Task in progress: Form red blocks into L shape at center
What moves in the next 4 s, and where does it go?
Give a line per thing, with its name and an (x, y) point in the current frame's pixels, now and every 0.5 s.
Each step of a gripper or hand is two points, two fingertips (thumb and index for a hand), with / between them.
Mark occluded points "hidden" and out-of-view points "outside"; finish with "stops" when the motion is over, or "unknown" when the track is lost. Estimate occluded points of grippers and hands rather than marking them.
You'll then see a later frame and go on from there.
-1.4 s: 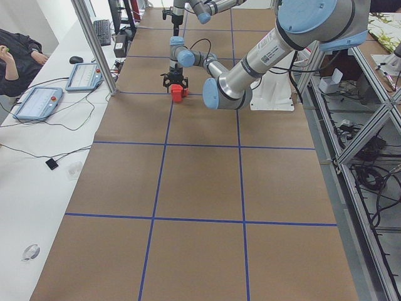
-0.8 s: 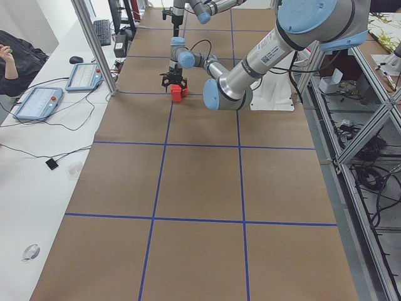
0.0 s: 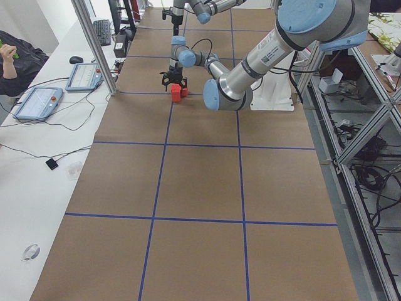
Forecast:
human hand on the left: (14, 52)/(15, 48) (13, 52)/(9, 46) (11, 53)/(5, 46) (7, 53)/(4, 49) (7, 51)/(3, 44) (9, 50)/(4, 42) (10, 49)/(8, 42) (12, 48)/(11, 42) (13, 48)/(13, 42)
robot's left gripper: (181, 93)/(167, 91) (184, 88)/(170, 86) (181, 102)/(167, 97) (170, 128)/(160, 119) (161, 171)/(167, 156) (164, 197)/(176, 182) (171, 199)/(180, 181) (172, 205)/(181, 186) (173, 213)/(182, 193)
robot's right gripper: (175, 43)/(175, 37) (174, 42)/(174, 36) (171, 30)/(170, 25) (179, 19)/(178, 14) (188, 14)/(187, 9) (191, 12)/(191, 8) (194, 8)/(196, 4) (196, 5)/(199, 2) (198, 3)/outside

